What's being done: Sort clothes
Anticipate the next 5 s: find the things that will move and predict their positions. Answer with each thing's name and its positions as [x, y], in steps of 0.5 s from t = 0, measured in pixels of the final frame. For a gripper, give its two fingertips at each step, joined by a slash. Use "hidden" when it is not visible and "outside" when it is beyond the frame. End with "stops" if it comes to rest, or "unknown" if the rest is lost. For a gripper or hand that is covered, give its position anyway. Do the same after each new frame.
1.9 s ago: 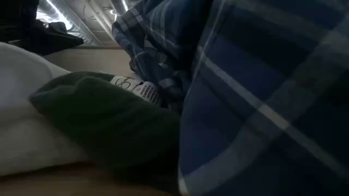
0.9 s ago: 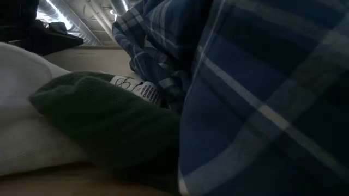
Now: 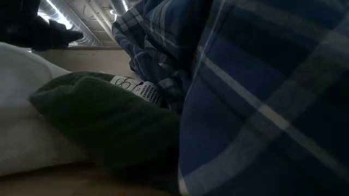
robot's left gripper: [82, 37]/[80, 37] [81, 4]/[79, 1] outside outside outside [118, 24]/[110, 11] [86, 46]/[71, 29] [82, 70]/[66, 57] [81, 117]/[58, 120] [75, 141]/[58, 150] [66, 142]/[62, 143]

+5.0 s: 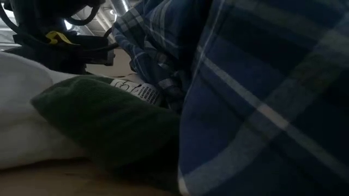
white garment: [47, 111] [48, 109] [59, 90] [76, 67] [93, 44] [104, 26] [105, 20] [100, 26] [94, 41] hidden hidden
dark green garment: [165, 129] [164, 130] [166, 133] [164, 137] [162, 141] stops
robot's left gripper: [66, 142]/[62, 143] [70, 107]/[68, 107] [96, 62]/[95, 62] [119, 5]/[119, 4] outside outside outside outside [114, 23]/[115, 24] [121, 53]/[122, 54] [117, 86]/[117, 86]

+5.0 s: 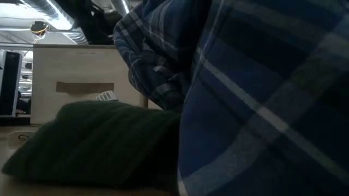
blue plaid shirt: [248, 90] [248, 90] [248, 90] [248, 90] [248, 90] [248, 90] [248, 90] [250, 92] [252, 96] [254, 97] [259, 96]
dark green garment: [161, 143] [161, 143] [161, 143] [161, 143] [161, 143] [161, 143] [161, 143] [161, 143] [161, 143] [168, 142] [188, 139]
robot's left gripper: [117, 86]/[117, 86] [113, 104]/[114, 105] [108, 103]/[111, 105] [119, 70]/[124, 69] [128, 18]/[129, 8] outside [159, 10]/outside [193, 31]/[179, 11] [218, 52]/[215, 49] [230, 96]/[228, 93] [233, 126]/[234, 128]

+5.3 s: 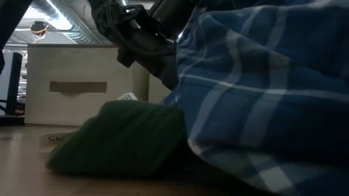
blue plaid shirt: [262, 95] [263, 73] [264, 52] [271, 32] [262, 35] [220, 41] [185, 51] [182, 66] stops
dark green garment: [199, 137] [207, 134] [215, 132] [221, 124] [222, 121] [223, 120] stops
robot's left gripper: [237, 115]/[237, 115] [242, 29]/[242, 28] outside outside outside outside [192, 10]/[192, 10] [198, 61]/[199, 61] [188, 61]/[193, 59] [183, 18]/[186, 13] outside

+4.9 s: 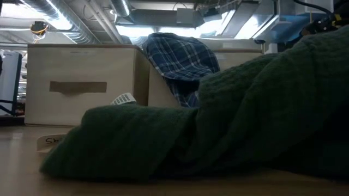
blue plaid shirt: [182, 66] [182, 66] [182, 66] [182, 66] [184, 66] [190, 64] [195, 42] [195, 27] [180, 45] [179, 52] [179, 57]
robot's left gripper: outside [166, 28]/[160, 31] [170, 57]/[156, 71] [183, 78]/[169, 93] [195, 95]/[182, 110] [202, 89]/[201, 89] [215, 11]/[215, 11] outside [182, 46]/[182, 46] [191, 47]/[191, 47] [196, 81]/[197, 81]

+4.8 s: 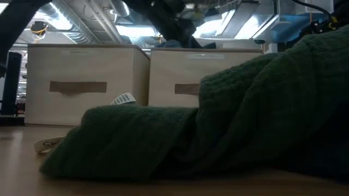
dark green garment: [224, 119] [224, 119] [224, 119] [224, 119] [224, 119] [224, 119] [224, 119] [224, 119] [223, 119] [219, 123] [215, 126]
robot's left gripper: [194, 61]/[194, 61] [196, 103]/[196, 103] [195, 103]/[195, 103] [188, 71]/[192, 69] [163, 16]/[165, 10] [136, 13]/[136, 5] [134, 19]/[135, 14] [133, 20]/[133, 15] [132, 26]/[132, 21] [131, 28]/[131, 23] [131, 29]/[130, 25]
robot's right gripper: [267, 69]/[267, 69] [267, 69]/[267, 69] [267, 69]/[267, 69] [267, 67]/[267, 67] [268, 50]/[267, 51] outside outside outside outside/[302, 31] outside/[300, 73] [304, 119]/[274, 119]

